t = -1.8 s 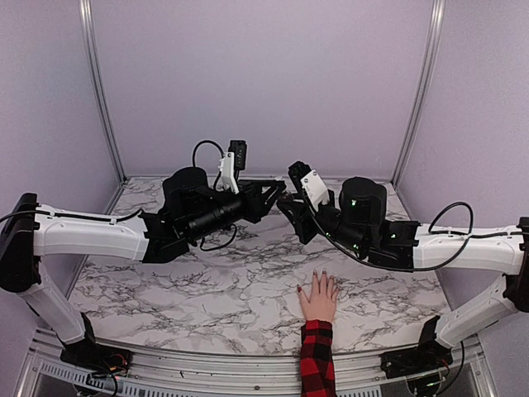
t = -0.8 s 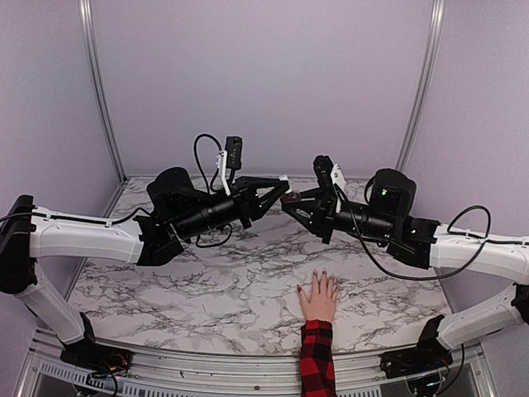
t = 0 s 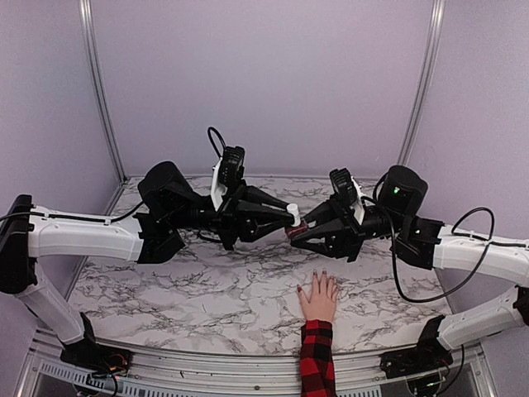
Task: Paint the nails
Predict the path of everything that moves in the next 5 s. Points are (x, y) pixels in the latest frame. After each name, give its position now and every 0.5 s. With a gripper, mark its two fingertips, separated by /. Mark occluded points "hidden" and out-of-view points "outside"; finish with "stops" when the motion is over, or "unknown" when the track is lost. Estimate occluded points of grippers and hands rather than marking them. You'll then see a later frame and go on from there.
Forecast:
red nail polish bottle: (296, 229) (294, 230) (293, 183) (289, 190) (288, 190) (288, 190) (290, 190) (291, 199) (292, 209) (295, 193) (291, 188)
white nail polish cap: (293, 214) (292, 216) (289, 169) (283, 176) (282, 176) (281, 175) (284, 175) (285, 183) (284, 194) (289, 178) (286, 173)
robot's left gripper: (295, 215)/(293, 220) (281, 211)/(277, 226) (250, 184)/(259, 194) (265, 174)/(278, 179) (273, 172)/(284, 174) (281, 178)/(285, 179) (285, 177)/(288, 179) (289, 184)/(291, 187) (289, 194)/(290, 202) (274, 196)/(279, 210) (260, 182)/(270, 190)
robot's right gripper: (292, 241)/(288, 232) (290, 243)/(285, 233) (284, 191)/(288, 185) (282, 196)/(288, 190) (281, 198)/(287, 192) (280, 197)/(286, 191) (281, 197)/(286, 190) (282, 206)/(284, 198) (282, 221)/(282, 212) (282, 204)/(284, 196) (281, 196)/(287, 189)

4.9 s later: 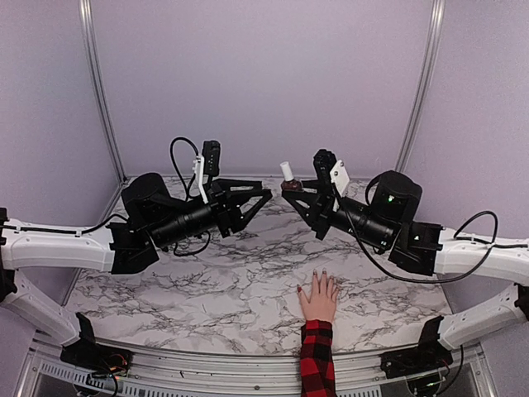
red nail polish bottle: (292, 186) (286, 197) (285, 200) (284, 197) (285, 196) (286, 197) (287, 210) (289, 231) (289, 229) (292, 197) (290, 184)
white nail polish cap: (287, 171) (280, 183) (279, 186) (276, 183) (278, 182) (280, 183) (284, 196) (286, 216) (288, 214) (291, 183) (287, 170)
robot's left gripper: (260, 185)/(269, 193) (268, 178)/(278, 182) (273, 182)/(279, 183) (275, 181)/(278, 182) (277, 180)/(280, 182) (281, 182)/(283, 185) (287, 193)/(288, 198) (290, 217)/(289, 223) (287, 215)/(285, 227) (255, 185)/(263, 199) (262, 172)/(275, 177)
robot's right gripper: (284, 193)/(289, 186) (278, 205)/(284, 198) (278, 206)/(283, 199) (277, 204)/(282, 197) (276, 202)/(281, 195) (278, 206)/(281, 198) (278, 219)/(278, 211) (283, 246)/(279, 236) (283, 246)/(279, 236) (278, 197)/(280, 189) (278, 194)/(284, 188)

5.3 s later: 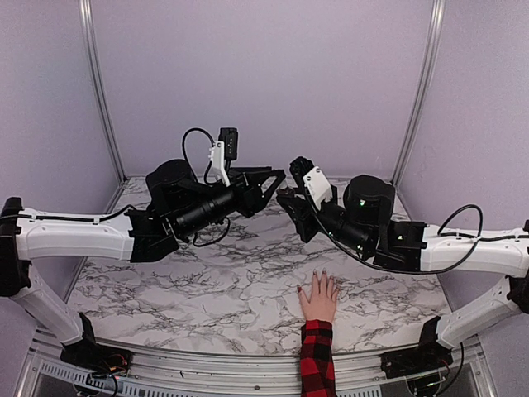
red nail polish bottle: (286, 194) (288, 194) (286, 194) (285, 208) (285, 228) (285, 239) (285, 211) (285, 183) (282, 191) stops
white nail polish cap: (281, 179) (282, 179) (280, 180) (280, 195) (281, 214) (282, 225) (282, 197) (283, 169) (278, 178) stops
robot's left gripper: (270, 171)/(282, 174) (278, 176)/(284, 177) (279, 177)/(282, 178) (280, 185)/(282, 188) (284, 206)/(283, 212) (286, 224)/(284, 230) (265, 204)/(265, 222) (258, 183)/(270, 192) (260, 179)/(273, 182) (270, 178)/(275, 178) (274, 176)/(277, 177)
robot's right gripper: (279, 199)/(285, 193) (280, 198)/(287, 192) (278, 200)/(283, 193) (275, 210)/(278, 203) (277, 235)/(275, 226) (282, 253)/(275, 244) (274, 230)/(271, 220) (276, 190)/(282, 184) (274, 202)/(280, 196) stops

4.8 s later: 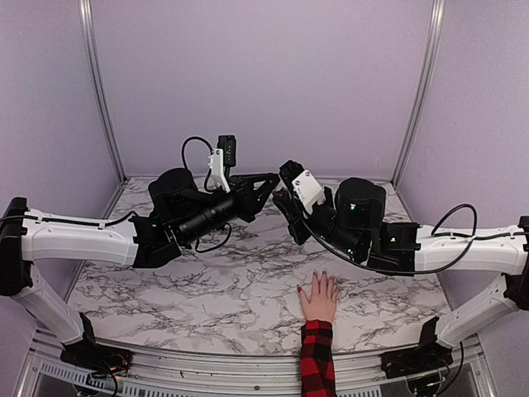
red nail polish bottle: (282, 196) (285, 195) (288, 208) (286, 222) (282, 201) (281, 189) (280, 190) (282, 191) (287, 200) (286, 225) (285, 207)
white nail polish cap: (276, 182) (280, 182) (284, 195) (283, 209) (278, 187) (276, 176) (273, 177) (275, 178) (280, 187) (281, 211) (281, 193)
robot's left gripper: (272, 177)/(276, 178) (280, 178)/(283, 181) (287, 191)/(288, 195) (289, 211)/(287, 218) (278, 195)/(279, 209) (261, 176)/(269, 182) (271, 172)/(277, 174) (277, 175)/(280, 176) (286, 185)/(288, 188) (288, 209)/(287, 215) (281, 207)/(278, 221)
robot's right gripper: (274, 200)/(281, 194) (277, 203)/(282, 196) (278, 218)/(279, 209) (281, 242)/(278, 232) (275, 215)/(275, 206) (278, 188)/(284, 182) (272, 194)/(279, 187) (273, 195)/(280, 188) (279, 209)/(281, 201) (280, 237)/(277, 228) (280, 239)/(276, 229)

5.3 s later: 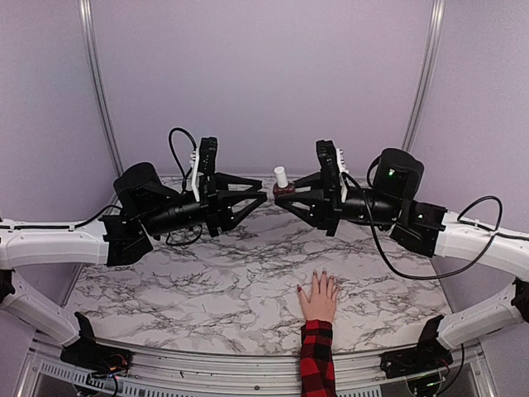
red nail polish bottle: (283, 189) (281, 192) (279, 195) (280, 196) (282, 199) (281, 221) (279, 218) (281, 190) (282, 183) (281, 187) (283, 188)
white nail polish cap: (281, 176) (276, 179) (273, 182) (275, 183) (278, 187) (276, 208) (274, 205) (276, 177) (277, 170) (275, 175) (276, 175)
robot's left gripper: (260, 184)/(264, 196) (266, 177)/(275, 183) (268, 177)/(277, 179) (274, 179)/(277, 180) (281, 181)/(282, 184) (282, 205)/(281, 211) (280, 209)/(275, 225) (251, 169)/(258, 182) (266, 168)/(277, 174) (279, 167)/(283, 168) (282, 170)/(285, 170)
robot's right gripper: (276, 199)/(277, 191) (275, 191)/(281, 185) (271, 202)/(278, 196) (272, 202)/(278, 195) (274, 206)/(277, 199) (273, 235)/(272, 226) (272, 237)/(270, 227) (274, 193)/(278, 185) (275, 189)/(281, 182) (274, 192)/(280, 185) (274, 193)/(280, 186)

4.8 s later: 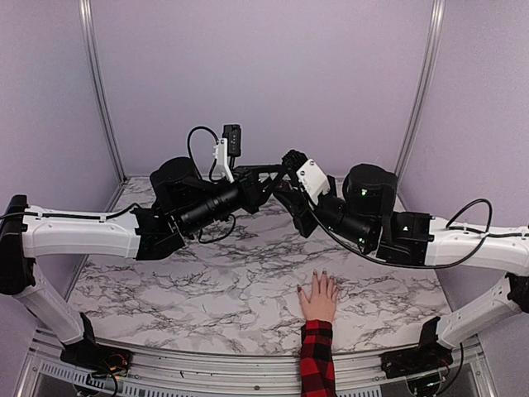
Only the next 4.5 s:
red nail polish bottle: (282, 187) (283, 189) (282, 205) (278, 210) (276, 199) (280, 188) (281, 185) (278, 187) (279, 190) (281, 196)
white nail polish cap: (275, 175) (277, 176) (275, 192) (273, 196) (270, 185) (273, 175) (274, 173) (271, 175) (272, 177) (274, 182)
robot's left gripper: (280, 169)/(283, 169) (285, 171)/(288, 174) (290, 186)/(290, 191) (290, 197)/(289, 206) (279, 179)/(283, 187) (271, 171)/(278, 175) (271, 172)/(279, 175) (273, 168)/(277, 170) (278, 173)/(281, 174) (283, 181)/(285, 185)
robot's right gripper: (274, 193)/(280, 186) (274, 197)/(278, 189) (274, 215)/(274, 206) (273, 227)/(271, 218) (269, 202)/(272, 194) (272, 194)/(277, 187) (275, 189)/(282, 182) (270, 193)/(276, 186) (272, 197)/(277, 190) (272, 208)/(274, 200)

